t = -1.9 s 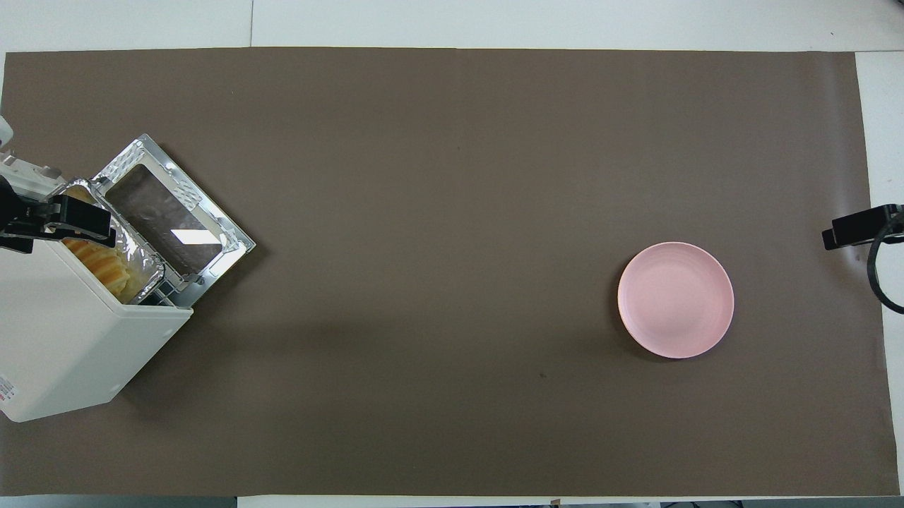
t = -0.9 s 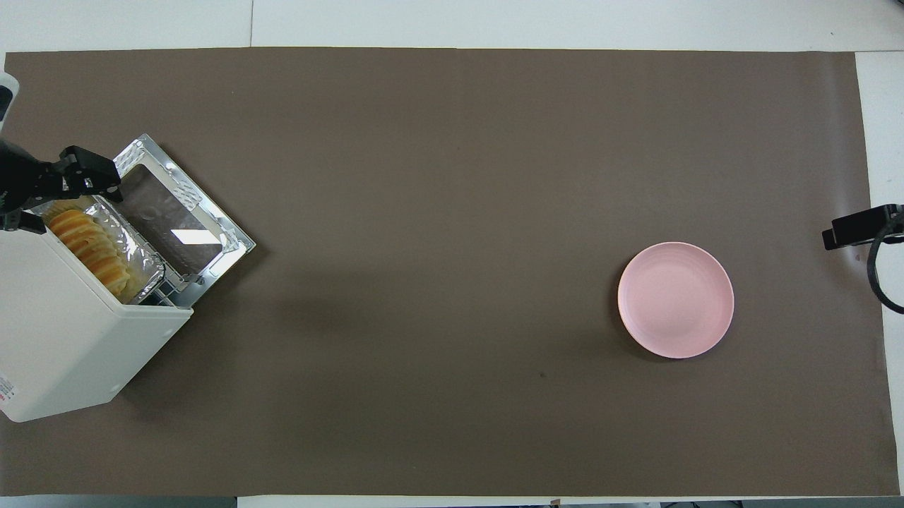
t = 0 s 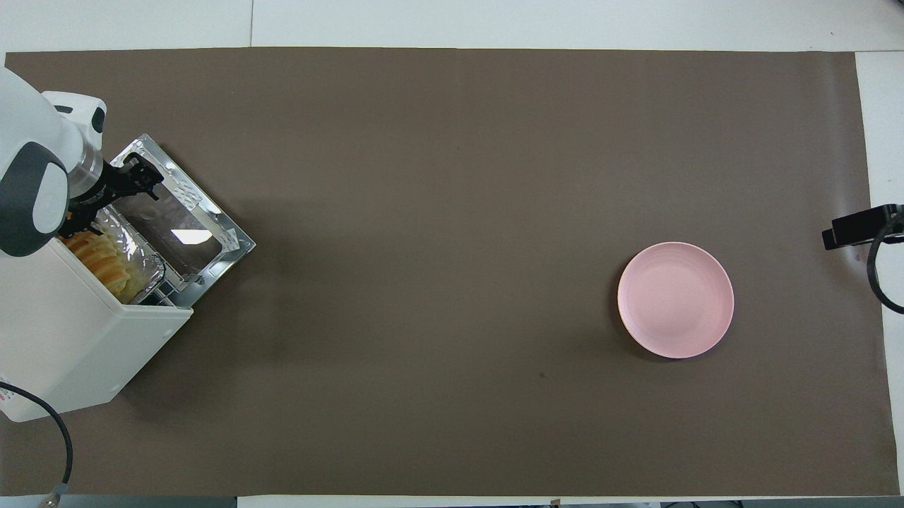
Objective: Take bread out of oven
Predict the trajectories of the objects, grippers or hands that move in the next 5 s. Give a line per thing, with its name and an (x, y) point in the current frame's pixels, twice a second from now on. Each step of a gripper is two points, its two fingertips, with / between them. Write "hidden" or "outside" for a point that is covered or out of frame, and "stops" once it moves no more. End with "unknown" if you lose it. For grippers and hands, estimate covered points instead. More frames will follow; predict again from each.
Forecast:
aluminium foil tray: (102, 247) (102, 247) (102, 237) (221, 212) (376, 218) (403, 226) stops
golden ridged bread loaf: (90, 251) (90, 251) (93, 241) (217, 205) (371, 207) (398, 216) (398, 224) stops
robot's left gripper: (149, 195)/(97, 228) (159, 217)/(124, 239) (135, 229)/(134, 229) (240, 170)/(239, 170) (425, 211)/(424, 211) (438, 228)/(432, 229) (370, 178)/(316, 197) (115, 190)/(35, 215) (88, 221)/(5, 237) (86, 266)/(3, 278) (87, 259)/(5, 268)
robot's right gripper: outside/(830, 240) outside/(829, 246) outside/(829, 246) outside/(833, 246) outside/(834, 246) outside/(834, 246) (869, 237)/(793, 244) (653, 227)/(585, 229) (516, 250)/(458, 251) (477, 224)/(426, 223) (478, 219)/(430, 220)

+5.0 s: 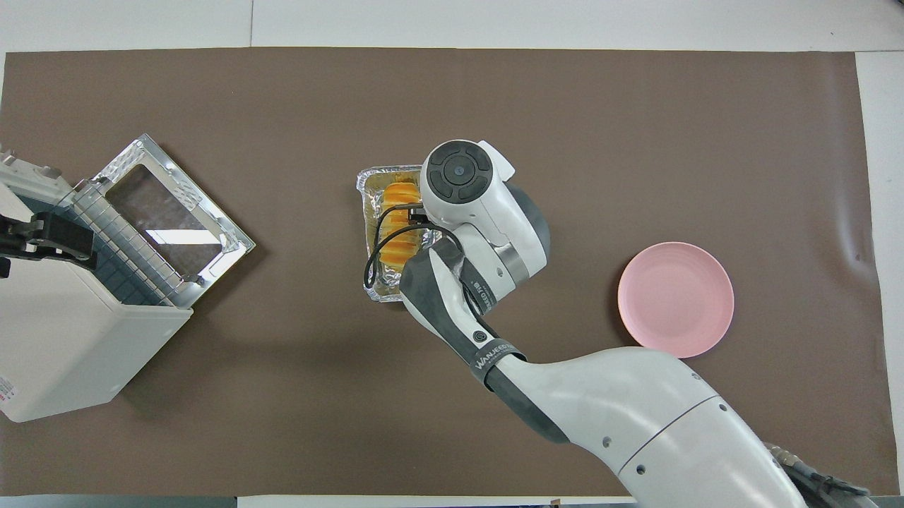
aluminium foil tray: (403, 233) (410, 234) (422, 237) (521, 171) (623, 143) (655, 145) (658, 145) (658, 145) (660, 145) stops
golden ridged bread loaf: (398, 224) (406, 226) (416, 230) (512, 165) (612, 139) (641, 141) (643, 141) (643, 141) (645, 141) stops
robot's left gripper: (87, 259)/(5, 268) (101, 251)/(21, 256) (111, 247)/(32, 251) (108, 241)/(29, 246) stops
robot's right gripper: (477, 219)/(430, 220) (452, 224)/(443, 224) (457, 226)/(456, 226) (568, 157)/(567, 157) (664, 129)/(663, 129) (684, 135)/(682, 136) (719, 146)/(679, 154) (700, 135)/(648, 144) (683, 141)/(633, 151) (673, 147)/(625, 157) (666, 150)/(641, 154)

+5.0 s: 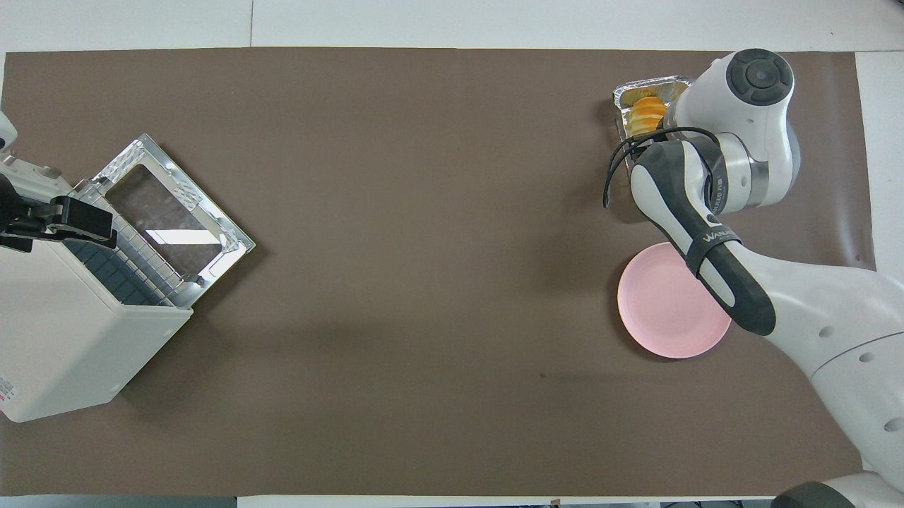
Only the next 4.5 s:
golden ridged bread loaf: (651, 140) (661, 142) (671, 154) (689, 211) (683, 273) (671, 288) (662, 298) stops
robot's right gripper: (666, 150)/(639, 155) (665, 149)/(658, 150) (680, 160)/(672, 162) (694, 225)/(686, 226) (681, 297)/(675, 298) (671, 305)/(665, 306) (693, 298)/(653, 302) (760, 260)/(699, 268) (854, 262)/(781, 278) (898, 264)/(821, 277)

